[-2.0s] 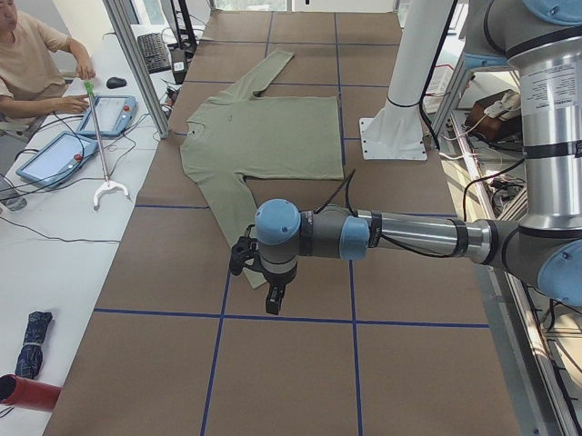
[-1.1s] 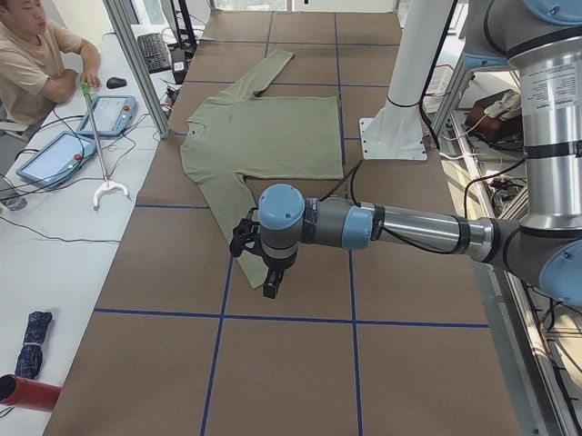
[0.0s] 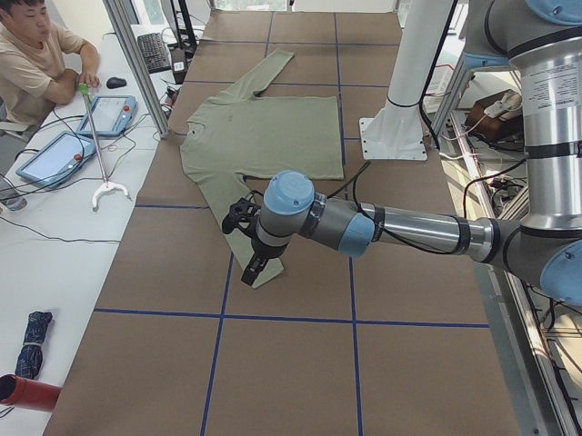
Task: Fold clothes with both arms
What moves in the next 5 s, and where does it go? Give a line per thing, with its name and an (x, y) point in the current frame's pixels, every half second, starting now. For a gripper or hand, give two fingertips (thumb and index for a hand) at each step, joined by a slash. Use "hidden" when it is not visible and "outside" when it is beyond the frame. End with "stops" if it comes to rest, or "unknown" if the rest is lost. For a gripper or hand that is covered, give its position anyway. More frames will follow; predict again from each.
robot's right gripper: (291, 11)/(288, 4) (286, 33)/(286, 28) (281, 44)/(281, 40) (279, 49)/(279, 45) (279, 52)/(279, 48) (279, 53)/(279, 49) (279, 54)/(279, 50) (279, 53)/(279, 51) (274, 51)/(274, 51) (269, 41)/(269, 41) (255, 48)/(256, 47)

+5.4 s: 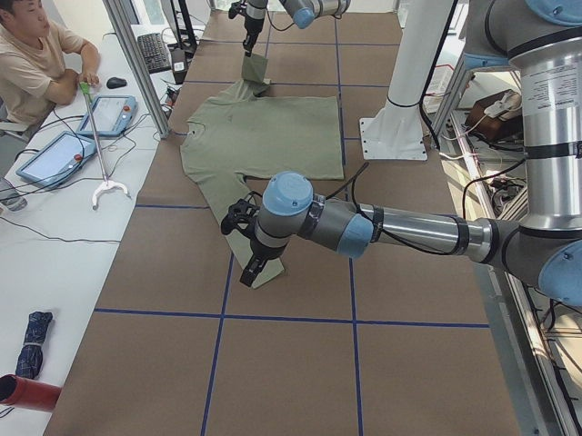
hand on the left: (73, 72)/(77, 76) (73, 72)/(77, 76) (73, 72)/(77, 76) (71, 69)/(75, 72) (60, 47)/(63, 44) (50, 25)/(50, 15) (44, 23)/(45, 12) (46, 25)/(45, 15) (50, 26)/(46, 17) stops
robot's left gripper: (249, 281)/(267, 254) (250, 283)/(268, 256) (250, 284)/(268, 257) (242, 287)/(260, 261) (224, 279)/(245, 255) (201, 244)/(225, 222) (253, 245)/(273, 224) (271, 264)/(289, 246) (270, 269)/(288, 254) (269, 269)/(284, 258) (270, 270)/(282, 260)
robot's right gripper: (237, 72)/(237, 72) (232, 106)/(233, 106) (233, 123)/(233, 123) (231, 129)/(235, 125) (223, 122)/(233, 110) (220, 80)/(226, 68) (241, 36)/(241, 27) (263, 25)/(261, 17) stops

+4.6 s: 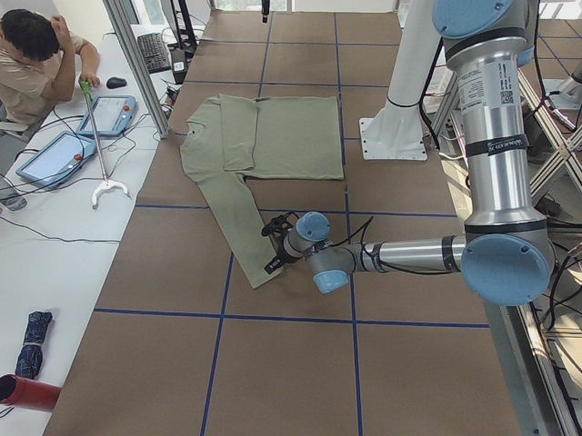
olive green long-sleeve shirt: (254, 160) (254, 160) (254, 160) (254, 160) (253, 159) (254, 154) (257, 144) (260, 141) stops
robot's left gripper: (269, 270)/(284, 258) (271, 270)/(282, 261) (272, 272)/(283, 263) (277, 268)/(279, 266) (272, 253)/(273, 253) (230, 201)/(230, 201) (213, 124)/(213, 123) (243, 84)/(243, 83) (257, 89)/(259, 85) (254, 95)/(265, 82) (241, 119)/(256, 107)
robot's right gripper: (265, 24)/(264, 16) (265, 24)/(264, 16) (265, 24)/(264, 16) (265, 24)/(264, 16) (265, 24)/(264, 16) (265, 24)/(264, 16) (265, 24)/(264, 16) (265, 24)/(264, 16) (264, 24)/(264, 16) (262, 29)/(261, 21) (252, 64)/(253, 55)

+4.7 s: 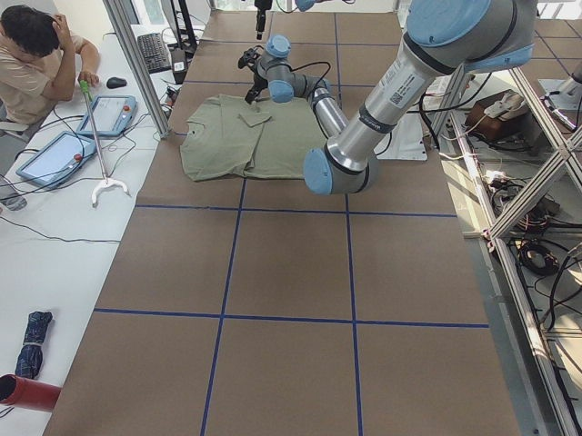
hand on the left: (55, 25)/(52, 16) (55, 25)/(52, 16) (55, 25)/(53, 16) (50, 25)/(50, 16) (43, 24)/(47, 15) (36, 24)/(44, 14) (34, 24)/(43, 13) (34, 23)/(43, 13) (35, 23)/(44, 13) (43, 30)/(50, 22) (52, 38)/(56, 32)
robot's left gripper: (250, 102)/(262, 89) (233, 132)/(251, 121) (228, 145)/(248, 134) stops
robot's right gripper: (259, 40)/(258, 32) (246, 83)/(248, 72) (243, 116)/(245, 103) (248, 127)/(249, 115) (250, 128)/(250, 118) (251, 124)/(251, 124) (250, 124)/(250, 124) (249, 127)/(249, 123) (251, 128)/(251, 124) (252, 124)/(252, 124) (251, 103)/(251, 103)

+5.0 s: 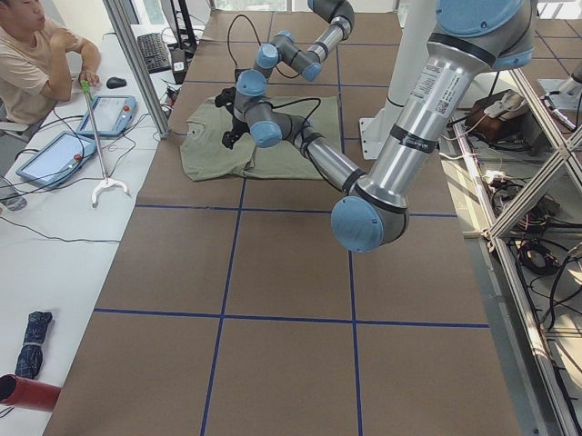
hand on the left: (52, 38)/(56, 32) (51, 39)/(55, 33) (49, 41)/(54, 35) (42, 40)/(44, 34) (31, 40)/(31, 33) (25, 38)/(23, 31) (45, 32)/(48, 22) (57, 27)/(62, 16) (58, 26)/(62, 14) stops
hand on the right: (79, 79)/(89, 84) (79, 79)/(89, 84) (79, 79)/(89, 84) (79, 79)/(89, 84) (79, 79)/(89, 84) (79, 79)/(89, 84) (79, 79)/(89, 84) (75, 63)/(80, 61) (70, 44)/(69, 36) (70, 41)/(68, 32) (69, 39)/(67, 29)
robot's left gripper: (231, 147)/(249, 134) (231, 146)/(250, 133) (232, 145)/(250, 132) (252, 146)/(265, 129) (295, 149)/(299, 129) (329, 164)/(327, 148) (341, 175)/(338, 160) (341, 178)/(339, 164) (342, 179)/(339, 166) (341, 178)/(339, 167) (340, 176)/(340, 172)
robot's right gripper: (251, 103)/(251, 103) (250, 92)/(250, 92) (249, 97)/(248, 93) (263, 95)/(263, 84) (300, 88)/(304, 79) (324, 92)/(328, 86) stops

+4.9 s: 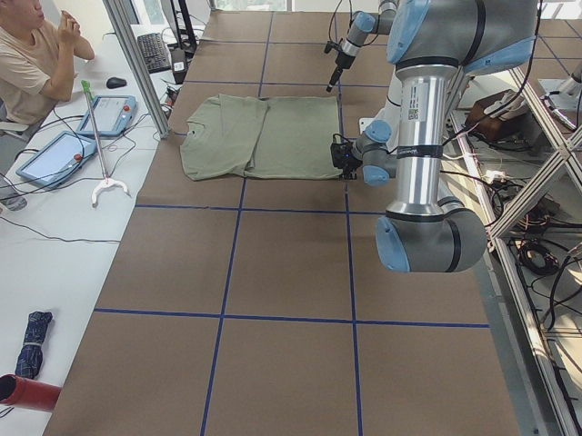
olive green long-sleeve shirt: (263, 138) (263, 138) (263, 138) (262, 137) (261, 137) (261, 137) (261, 137) (261, 136) (265, 134) (276, 130) (273, 134)
hand on the left: (60, 24)/(63, 11) (60, 24)/(63, 11) (58, 25)/(61, 13) (50, 26)/(53, 15) (45, 27)/(48, 18) stops
hand on the right: (69, 39)/(67, 29) (70, 39)/(68, 29) (69, 39)/(67, 30) (65, 40)/(62, 32) stops
robot's left gripper: (340, 176)/(340, 172) (339, 173)/(339, 173) (338, 165)/(338, 164) (336, 159)/(336, 158) (335, 157)/(335, 156) (335, 157)/(335, 156) (335, 157)/(335, 156) (335, 157)/(335, 156) (340, 152)/(340, 152) (360, 120)/(360, 120) (330, 121)/(330, 121)
robot's right gripper: (328, 92)/(331, 86) (328, 92)/(331, 86) (328, 90)/(333, 86) (331, 95)/(336, 92) (332, 97)/(336, 94) (332, 99)/(336, 96) (333, 101)/(336, 99) (334, 100)/(334, 100) (339, 87)/(339, 87) (348, 58)/(349, 58) (327, 62)/(327, 62)

